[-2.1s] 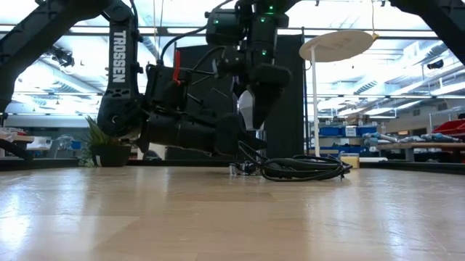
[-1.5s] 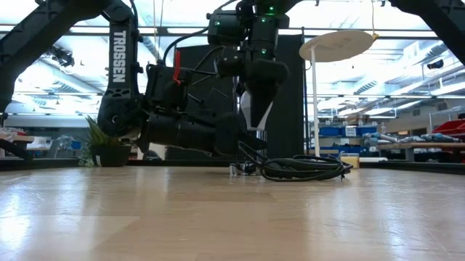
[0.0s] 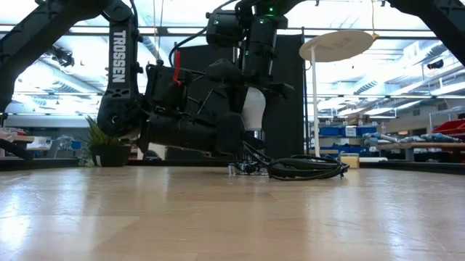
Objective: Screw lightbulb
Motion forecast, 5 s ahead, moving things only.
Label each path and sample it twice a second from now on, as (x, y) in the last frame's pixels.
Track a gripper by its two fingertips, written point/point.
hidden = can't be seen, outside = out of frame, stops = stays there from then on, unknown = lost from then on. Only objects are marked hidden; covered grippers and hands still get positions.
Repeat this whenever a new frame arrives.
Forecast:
white light bulb: (251, 110) (250, 112) (248, 112) (248, 113) (248, 113) (248, 113) (248, 113) (252, 110) (257, 101) (255, 101) (246, 109)
coiled black power cord: (304, 167) (304, 167) (304, 167) (304, 167) (304, 167) (305, 167) (305, 167) (306, 167) (307, 167) (305, 167) (293, 167)
robot's left gripper: (257, 152)/(264, 151) (257, 152)/(264, 151) (257, 152)/(264, 151) (257, 152)/(264, 151) (258, 152)/(265, 151) (258, 152)/(265, 152) (258, 151)/(265, 151) (258, 151)/(265, 151) (258, 152)/(265, 151) (258, 152)/(266, 151) (246, 151)/(253, 149)
robot's right gripper: (236, 126)/(258, 129) (236, 115)/(256, 119) (248, 116)/(259, 119) (263, 115)/(259, 118) (270, 113)/(258, 116) (265, 111)/(255, 116) (244, 113)/(240, 117) (244, 115)/(241, 118) (253, 96)/(248, 101) (245, 96)/(240, 101) (242, 115)/(238, 117)

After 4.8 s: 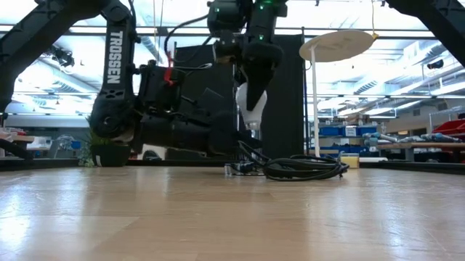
white light bulb: (251, 106) (243, 110) (243, 109) (244, 109) (242, 109) (240, 109) (239, 111) (237, 112) (244, 112) (253, 112) (253, 112)
coiled black power cord: (302, 167) (289, 167) (288, 167) (287, 167) (288, 167) stops
robot's right gripper: (249, 109)/(244, 112) (240, 114)/(234, 116) (238, 114)/(239, 116) (232, 114)/(245, 121) (230, 117)/(245, 122) (225, 123)/(243, 127) (224, 122)/(245, 126) (233, 96)/(243, 102) (257, 101)/(256, 108) (263, 101)/(255, 107) (250, 116)/(243, 120)

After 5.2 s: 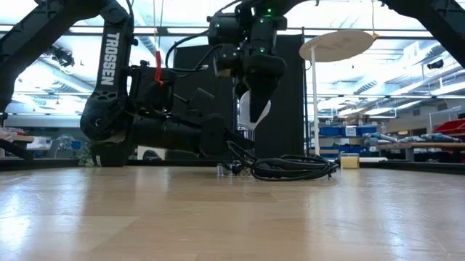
white light bulb: (253, 112) (256, 109) (264, 93) (284, 74) (295, 55) (296, 54) (294, 59) (291, 63) (285, 67) (277, 69) (275, 73)
chrome lamp socket: (240, 153) (240, 153) (242, 147) (261, 137) (279, 144) (280, 148) (277, 150) (275, 151) stops
coiled black power cord: (291, 167) (291, 167) (292, 166) (315, 167) (358, 173) (369, 179) (371, 184) stops
robot's left gripper: (247, 149)/(254, 149) (247, 149)/(254, 149) (250, 142)/(256, 141) (270, 131)/(276, 131) (294, 140)/(301, 139) (295, 147)/(301, 147) (286, 153)/(292, 154) (286, 152)/(292, 152) stops
robot's right gripper: (252, 119)/(245, 125) (250, 120)/(244, 124) (265, 98)/(257, 103) (279, 78)/(269, 88) (305, 57)/(289, 74) (301, 60)/(285, 76) (290, 51)/(281, 77) (287, 71)/(284, 94) (281, 93)/(281, 115) (254, 85)/(256, 104) (250, 95)/(253, 109)

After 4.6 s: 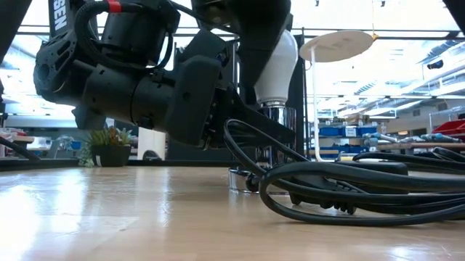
white light bulb: (275, 70) (275, 74) (275, 75) (275, 77) (275, 77) (277, 79) (279, 82) (281, 82) (281, 82) (279, 83) (277, 83)
coiled black power cord: (370, 187) (369, 187) (367, 186) (355, 184) stops
robot's left gripper: (284, 150)/(292, 150) (282, 150)/(291, 149) (280, 150)/(290, 149) (277, 148)/(287, 146) (274, 147)/(283, 146) (275, 149)/(284, 147) (275, 150)/(284, 149) stops
robot's right gripper: (250, 86)/(251, 103) (251, 98)/(255, 111) (241, 103)/(257, 113) (242, 110)/(275, 116) (231, 107)/(262, 114) (224, 82)/(250, 95) outside/(266, 23) outside/(312, 6) (359, 72)/(341, 86) (322, 95)/(288, 101) (304, 80)/(269, 90)

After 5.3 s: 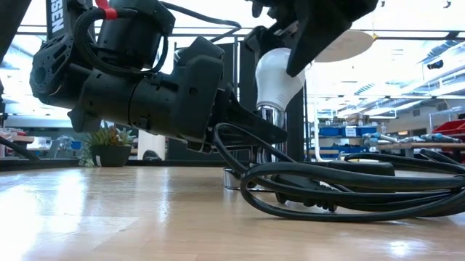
white light bulb: (278, 83) (275, 72) (271, 61) (272, 65) (275, 73) (275, 74) (275, 76) stops
chrome lamp socket: (265, 151) (265, 150) (265, 150) (271, 150) (277, 151) (276, 151) stops
coiled black power cord: (355, 185) (357, 185) (360, 185) (375, 187) (389, 189) stops
robot's left gripper: (274, 154)/(283, 152) (275, 154)/(283, 152) (274, 155)/(283, 151) (283, 155)/(296, 151) (285, 156)/(298, 153) (282, 157)/(295, 154) (281, 158)/(295, 155) (282, 157)/(295, 154) (283, 153)/(296, 150) (281, 151)/(295, 148) (280, 150)/(294, 147)
robot's right gripper: (290, 73)/(257, 87) (291, 94)/(257, 103) (280, 80)/(254, 90) (282, 82)/(255, 95) (288, 82)/(255, 96) (286, 94)/(259, 107) (289, 98)/(271, 112) (286, 100)/(275, 113) (262, 99)/(272, 114) (248, 102)/(275, 115) (248, 101)/(276, 116)

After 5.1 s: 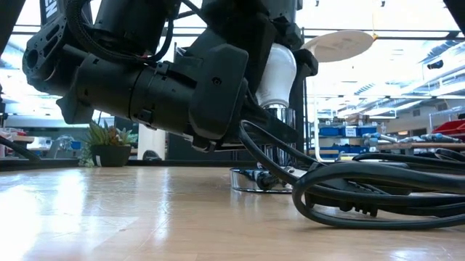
white light bulb: (274, 78) (264, 75) (264, 75) (269, 75) (275, 74) (279, 75) (280, 77) (279, 79) (279, 79) (279, 77) (283, 77)
robot's right gripper: (248, 98)/(276, 115) (267, 76)/(275, 99) (261, 79)/(265, 99) (256, 83)/(261, 97) (272, 75)/(272, 91) (281, 88)/(277, 105) (270, 92)/(277, 109) (263, 102)/(287, 113) (259, 94)/(276, 112) (285, 97)/(264, 109) (298, 101)/(248, 100)

